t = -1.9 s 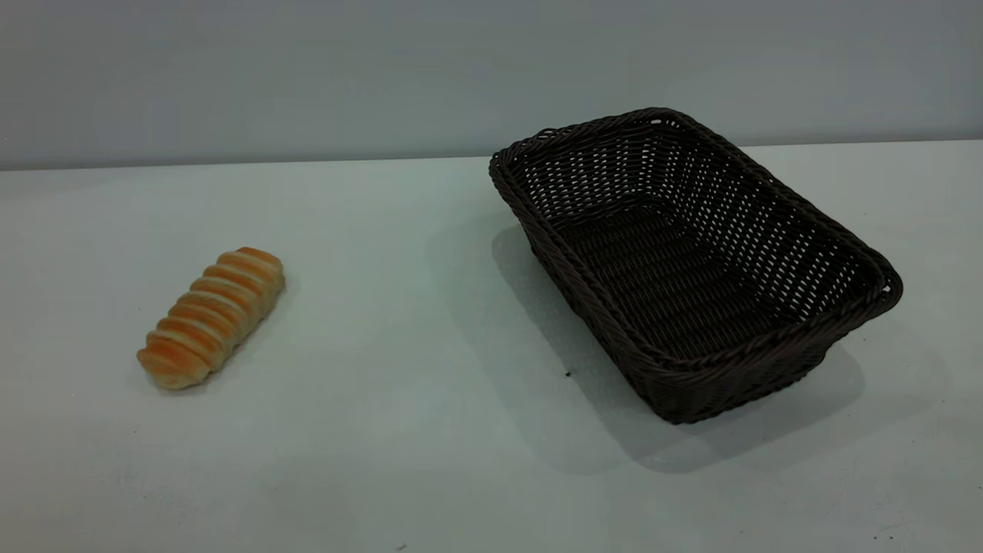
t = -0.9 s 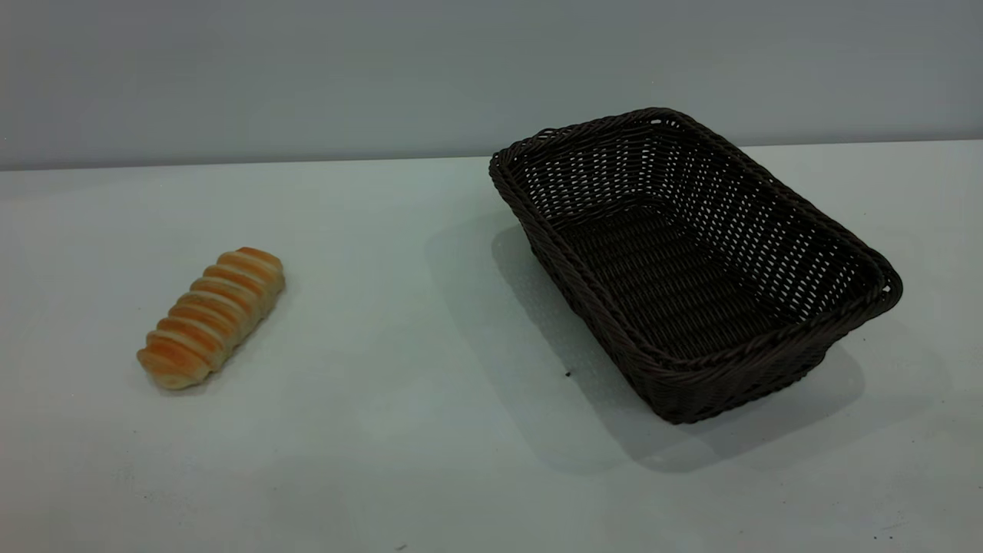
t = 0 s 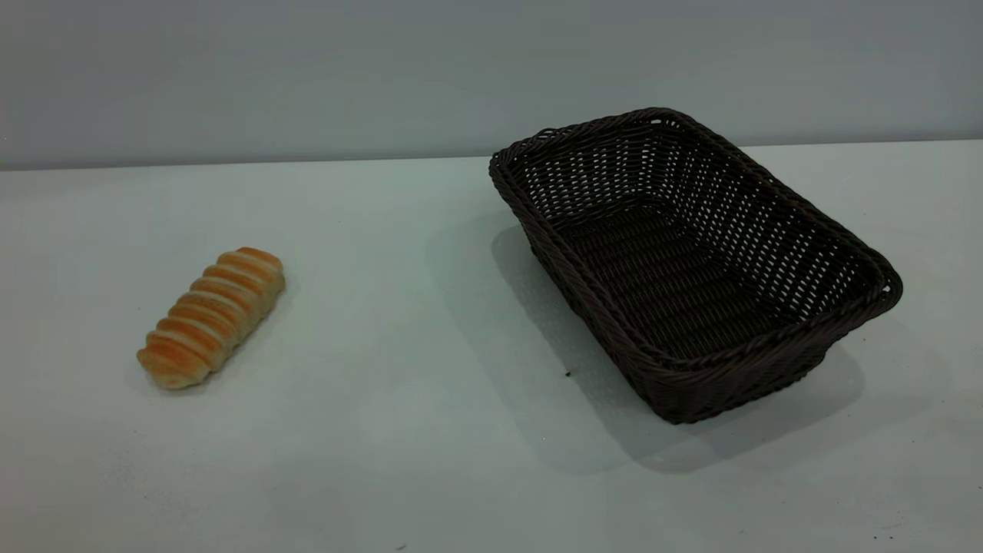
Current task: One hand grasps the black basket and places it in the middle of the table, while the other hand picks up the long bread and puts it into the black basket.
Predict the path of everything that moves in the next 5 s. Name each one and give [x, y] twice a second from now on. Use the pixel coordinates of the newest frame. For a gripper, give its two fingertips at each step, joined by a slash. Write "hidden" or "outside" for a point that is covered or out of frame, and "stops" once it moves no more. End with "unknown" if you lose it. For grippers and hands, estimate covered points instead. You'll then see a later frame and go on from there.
black wicker basket: [691, 264] [691, 264] [691, 264] [691, 264] [691, 264] [691, 264] [691, 264] [691, 264] [669, 260] [624, 250] [579, 241]
robot's right gripper: outside outside outside outside outside [904, 298]/[977, 345] [823, 283]/[874, 334] [805, 309]/[848, 358] [766, 317]/[807, 360] [756, 337]/[778, 361] [729, 287]/[755, 305]

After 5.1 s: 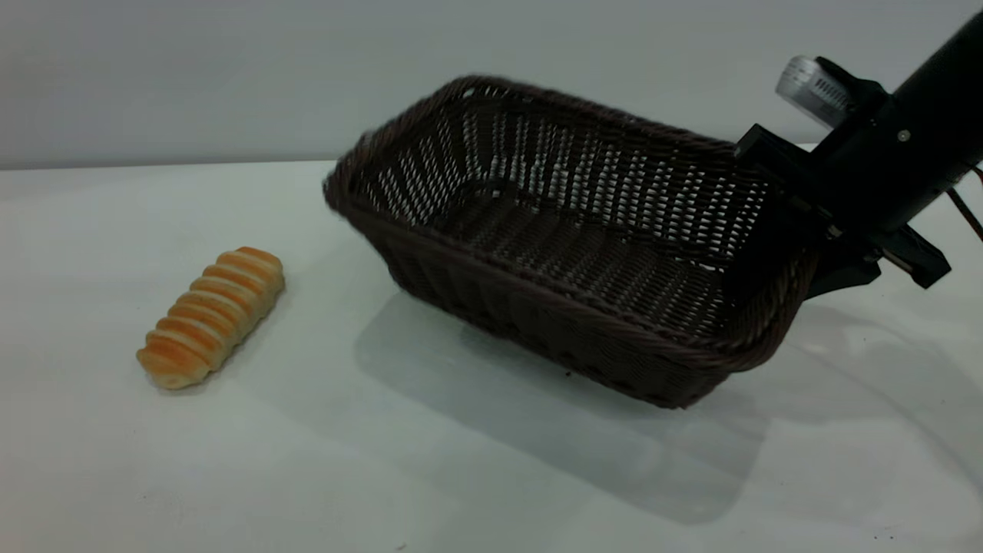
black wicker basket: [571, 240] [469, 277] [462, 323] stops
long ridged bread: [212, 316] [212, 316] [212, 316] [212, 316] [212, 316] [212, 316] [212, 316] [212, 316] [212, 316] [212, 316] [184, 279]
robot's left gripper: outside outside outside outside outside outside outside [18, 175]/[80, 189] [152, 307]/[182, 343] [156, 325]/[184, 358] [181, 339]/[209, 370]
robot's right gripper: [730, 289]/[756, 305] [638, 291]/[663, 301] [623, 321]/[647, 325] [620, 299]/[661, 305] [709, 163]/[756, 174] [875, 19]/[935, 12] outside outside stops

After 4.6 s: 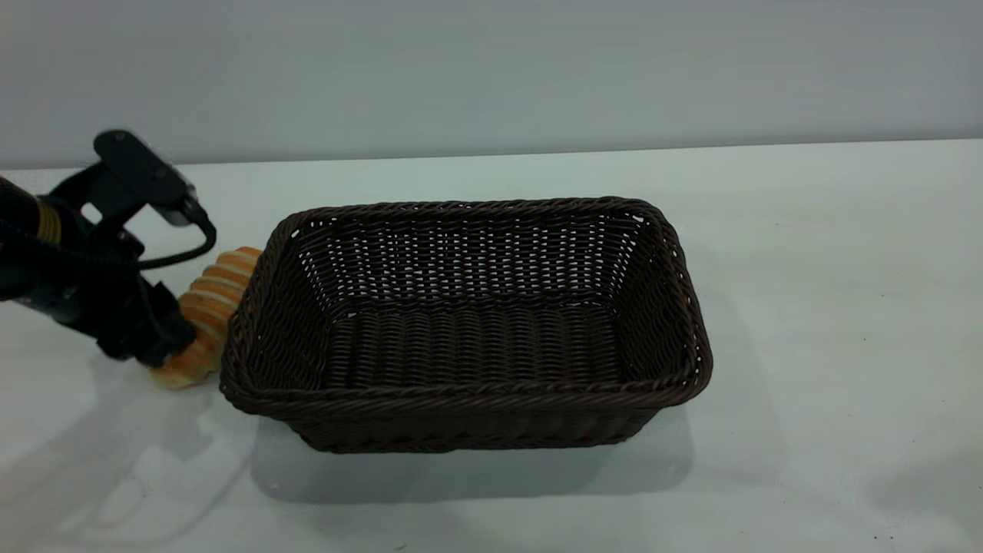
long ridged bread: [212, 316] [177, 270] [142, 223] [220, 193] [300, 247] [339, 342] [344, 353] stops
robot's left gripper: [160, 313]/[189, 346] [181, 340]/[208, 368] [139, 309]/[145, 311] [185, 184]/[191, 186] [317, 200]/[324, 203] [325, 249]/[367, 262] [128, 48]/[192, 81] outside outside outside outside

